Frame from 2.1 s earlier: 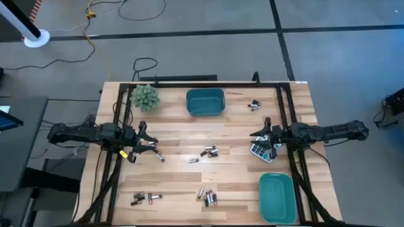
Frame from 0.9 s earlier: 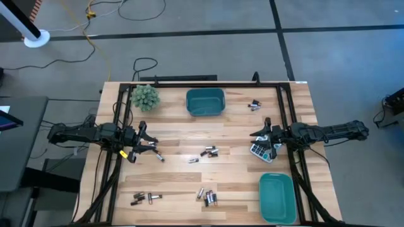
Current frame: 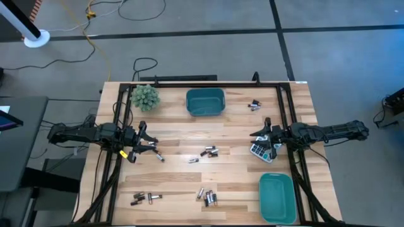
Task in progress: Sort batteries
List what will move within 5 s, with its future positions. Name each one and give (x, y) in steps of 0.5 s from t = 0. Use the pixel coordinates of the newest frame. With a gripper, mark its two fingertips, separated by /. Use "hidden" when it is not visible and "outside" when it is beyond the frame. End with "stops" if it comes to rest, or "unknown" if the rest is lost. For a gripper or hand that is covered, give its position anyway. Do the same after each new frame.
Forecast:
robot's right gripper: (250, 142)/(250, 136) (250, 142)/(250, 136) (250, 142)/(250, 136) (250, 142)/(250, 136) (250, 141)/(250, 135) (247, 117)/(250, 111) (248, 94)/(254, 93) (253, 102)/(259, 103) (254, 107)/(259, 108) stops

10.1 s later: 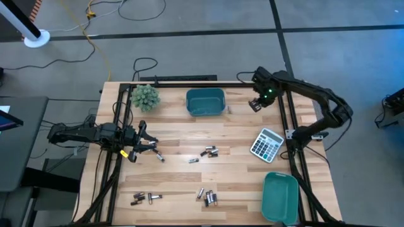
robot's right gripper: (261, 106)/(261, 106) (255, 109)/(256, 108) (239, 110)/(245, 108) (237, 113)/(245, 112) (239, 115)/(240, 115) (250, 114)/(251, 114) (265, 133)/(266, 132) (279, 170)/(280, 169) (276, 196)/(276, 195) (273, 200)/(273, 199) (273, 202)/(275, 197)

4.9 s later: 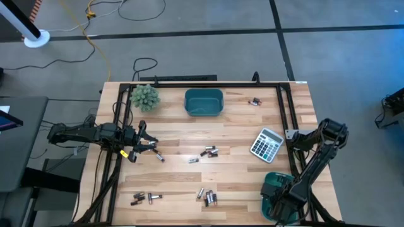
robot's left gripper: (158, 142)/(157, 148) (158, 142)/(157, 148) (158, 142)/(157, 148) (158, 142)/(157, 148) (158, 133)/(157, 138) (159, 119)/(160, 125) (181, 127)/(183, 132) (195, 136)/(197, 141) (201, 141)/(203, 146) (204, 151)/(206, 155) (202, 152)/(204, 155)
robot's right gripper: (273, 202)/(275, 197) (276, 203)/(279, 194) (281, 195)/(284, 187) (278, 192)/(281, 185) (265, 183)/(270, 177) (255, 175)/(260, 168) (261, 157)/(264, 151) (262, 146)/(264, 142) stops

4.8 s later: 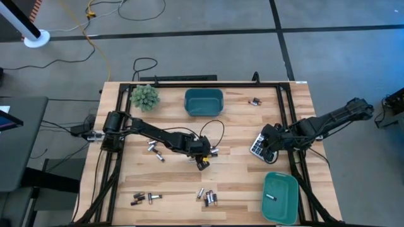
robot's left gripper: (203, 152)/(205, 156) (200, 153)/(200, 154) (198, 142)/(199, 143) (194, 104)/(195, 106) (204, 97)/(205, 98) (204, 105)/(204, 106) (204, 100)/(205, 105) (203, 88)/(204, 93) (195, 100)/(196, 104) (185, 102)/(187, 106) (185, 102)/(187, 106)
robot's right gripper: (259, 147)/(261, 143) (259, 147)/(261, 143) (259, 147)/(261, 143) (256, 147)/(259, 144) (255, 146)/(258, 145) (254, 145)/(258, 144) (255, 145)/(258, 143) (253, 136)/(257, 135) (246, 110)/(252, 107) (241, 93)/(248, 89) (246, 104)/(249, 97)

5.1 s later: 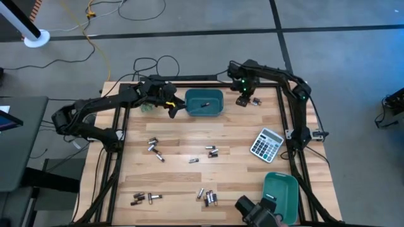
silver battery: (271, 197) hidden hidden hidden hidden hidden hidden (269, 219) stops
robot's left gripper: (185, 102)/(187, 106) (185, 101)/(186, 105) (185, 101)/(186, 105) (185, 101)/(186, 105) (185, 101)/(186, 105) (185, 101)/(186, 105) (184, 100)/(186, 104) (184, 98)/(186, 102) (186, 94)/(189, 98) (190, 98)/(193, 102) (194, 108)/(196, 113)
robot's right gripper: (247, 104)/(250, 98) (249, 104)/(252, 98) (249, 104)/(251, 99) (250, 105)/(253, 100) (252, 106)/(254, 103) (250, 104)/(250, 103) (248, 97)/(249, 96) (257, 101)/(258, 100) (267, 134)/(268, 134) (271, 161)/(272, 160) (277, 182)/(278, 180)

